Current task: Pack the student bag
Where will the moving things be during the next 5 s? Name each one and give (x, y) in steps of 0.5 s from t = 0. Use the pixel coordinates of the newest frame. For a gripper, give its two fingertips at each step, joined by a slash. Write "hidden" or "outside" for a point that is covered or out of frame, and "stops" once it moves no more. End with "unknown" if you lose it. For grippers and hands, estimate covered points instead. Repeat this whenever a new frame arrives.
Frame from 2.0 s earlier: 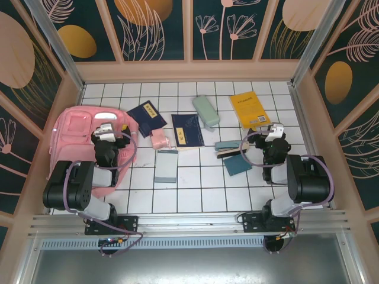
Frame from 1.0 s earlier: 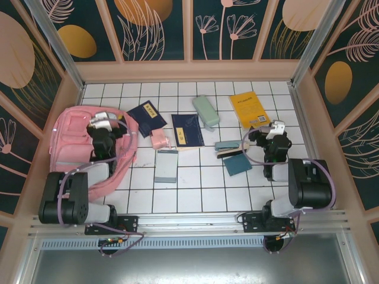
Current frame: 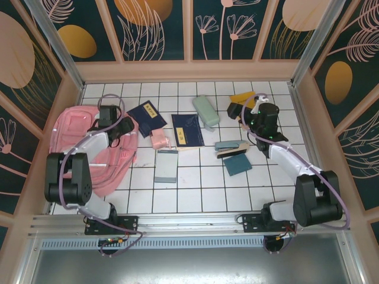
pink backpack: (92, 151) (92, 153) (125, 141) (140, 136) (140, 136) (121, 130) (114, 128) stops
thin navy notebook with yellow label: (146, 118) (147, 118) (180, 113) (195, 112) stops
thick navy book with yellow label: (188, 131) (188, 131) (206, 137) (216, 140) stops
pink pencil sharpener: (159, 139) (159, 139) (177, 140) (189, 141) stops
gray and white calculator: (166, 166) (166, 166) (169, 168) (173, 170) stops
mint green pencil case: (206, 111) (206, 111) (216, 110) (222, 109) stops
blue and cream stapler: (232, 149) (232, 149) (236, 150) (243, 152) (243, 152) (243, 152) (243, 152) hidden hidden hidden hidden
teal wallet: (237, 164) (237, 164) (239, 166) (242, 172) stops
robot's left gripper: (117, 129)/(129, 124) (131, 124)/(133, 123) (164, 120)/(164, 120) (174, 120)/(180, 121) (157, 139)/(162, 137) (134, 143)/(138, 141) (132, 142)/(138, 138) (142, 163)/(146, 160) (142, 159)/(146, 156) (143, 159)/(147, 156) (144, 155)/(148, 152)
robot's right gripper: (232, 105)/(248, 110) (219, 114)/(236, 118) (220, 114)/(237, 118) (218, 113)/(235, 117) (207, 110)/(223, 114) (190, 113)/(206, 114) (170, 126)/(182, 126) (158, 137)/(167, 138) (154, 134)/(162, 136) (155, 137)/(163, 139) (155, 138)/(163, 139)

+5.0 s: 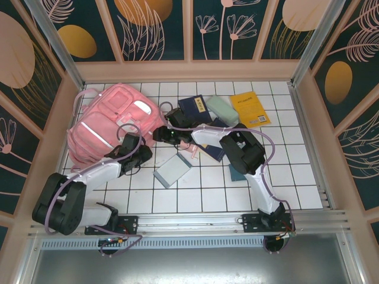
pink backpack: (114, 127) (114, 126) (114, 126) (114, 125) (121, 122) (133, 118) (140, 121) (141, 120) (149, 115) (154, 113) (158, 112)
pink pencil sharpener: (189, 141) (189, 141) (189, 141) (189, 141) (189, 141) (192, 143) (192, 157) stops
gray and white calculator: (173, 170) (173, 170) (173, 170) (173, 170) (173, 170) (173, 170) (168, 176) stops
robot's left gripper: (144, 155)/(148, 152) (144, 159)/(149, 156) (146, 156)/(146, 156) (145, 157)/(145, 157) (129, 159)/(129, 159) (136, 156)/(136, 156) (153, 154)/(153, 154) (150, 153)/(150, 153) (133, 154)/(133, 154) (143, 149)/(143, 149) (163, 143)/(163, 143)
robot's right gripper: (155, 138)/(163, 139) (155, 138)/(163, 139) (153, 137)/(162, 139) (156, 136)/(156, 136) (164, 130)/(164, 130) (173, 112)/(183, 117) (164, 135)/(175, 140) (168, 135)/(168, 136) (183, 124)/(183, 124) (186, 106)/(197, 111) (180, 120)/(193, 126)

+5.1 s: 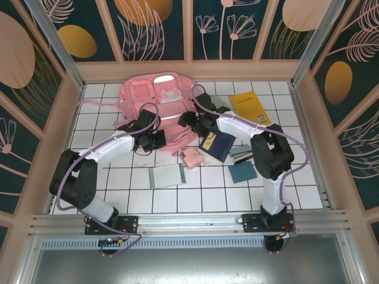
pink backpack: (159, 112) (158, 112) (160, 110) (160, 109) (160, 109) (160, 110) (159, 110) (159, 110) (151, 110) (138, 113) (135, 115)
robot's left gripper: (163, 143)/(163, 143) (163, 145)/(163, 145) (147, 144)/(147, 144) (143, 138)/(143, 138) (168, 144)/(168, 144) (171, 145)/(171, 145) (167, 145)/(167, 145) (142, 141)/(142, 141) (129, 136)/(129, 136) (127, 148)/(128, 148) (132, 144)/(143, 138)
robot's right gripper: (181, 124)/(194, 131) (186, 134)/(186, 134) (186, 128)/(186, 128) (192, 113)/(193, 113) (198, 106)/(209, 110) (178, 125)/(190, 131) (183, 131)/(183, 131) (190, 130)/(191, 130) (185, 124)/(185, 124) (175, 115)/(175, 115) (188, 118)/(199, 122)

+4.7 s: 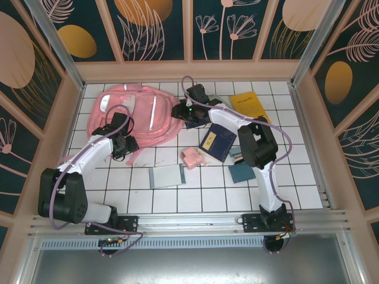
thick navy book with yellow label: (218, 141) (218, 141) (218, 141) (218, 141) (218, 141) (218, 140) (211, 134) (209, 132) (209, 131) (211, 129) (216, 125)
robot's left gripper: (123, 153)/(133, 148) (151, 137)/(160, 133) (192, 131)/(201, 130) (199, 140)/(206, 140) (195, 144)/(197, 144) (189, 147)/(192, 147) (187, 133)/(191, 132) (192, 123)/(199, 123) (191, 130)/(196, 130) (192, 133)/(198, 132) (185, 122)/(192, 122)
robot's right gripper: (173, 115)/(181, 118) (203, 123)/(213, 127) (218, 143)/(226, 149) (224, 141)/(232, 147) (221, 138)/(232, 145) (216, 138)/(229, 145) (205, 134)/(217, 138) (209, 140)/(221, 146) (209, 136)/(219, 145) (206, 131)/(210, 137) (213, 132)/(214, 133)

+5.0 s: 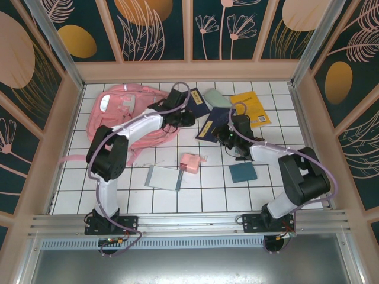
pink backpack: (135, 116) (135, 116) (134, 116) (134, 117) (136, 117) (140, 116) (143, 115) (139, 116) (134, 117) stops
thick navy book with yellow label: (216, 125) (214, 126) (208, 121) (193, 112) hidden hidden hidden hidden (155, 122) (151, 123) (149, 121)
robot's left gripper: (185, 122)/(191, 121) (160, 115)/(169, 116) (160, 118)/(160, 118) (152, 104)/(153, 104) (146, 94)/(146, 93) (150, 92)/(150, 92) (148, 92)/(148, 92) (143, 91)/(143, 91) (141, 99)/(141, 99) stops
robot's right gripper: (213, 132)/(214, 133) (212, 134)/(213, 135) (209, 132)/(210, 133) (194, 118)/(195, 119) (169, 113)/(170, 114) (145, 114)/(146, 115) (130, 120)/(134, 124) (142, 116)/(150, 123) (158, 116)/(164, 121) (152, 126)/(158, 129) (157, 131)/(158, 131)

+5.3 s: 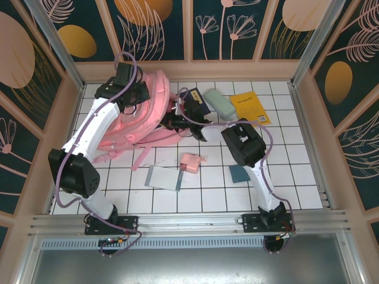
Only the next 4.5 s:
pink backpack: (137, 115) (140, 115) (138, 115) (135, 116) (132, 117) (129, 118) (129, 118) (125, 121) (121, 124) (119, 125)
robot's left gripper: (142, 94)/(142, 94) (143, 92)/(143, 92) (138, 91)/(139, 91) (130, 96)/(131, 95) (132, 97)/(132, 97) (134, 97)/(134, 97) (135, 98)/(135, 98) (128, 104)/(129, 104) (130, 112)/(135, 109) (134, 113)/(143, 108)
robot's right gripper: (155, 120)/(156, 121) (131, 119)/(132, 120) (128, 120)/(134, 125) (145, 116)/(154, 123) (143, 120)/(146, 121) (139, 128)/(139, 128) (129, 130)/(130, 130) (154, 119)/(155, 120) (185, 106)/(186, 106) (196, 106)/(197, 106)

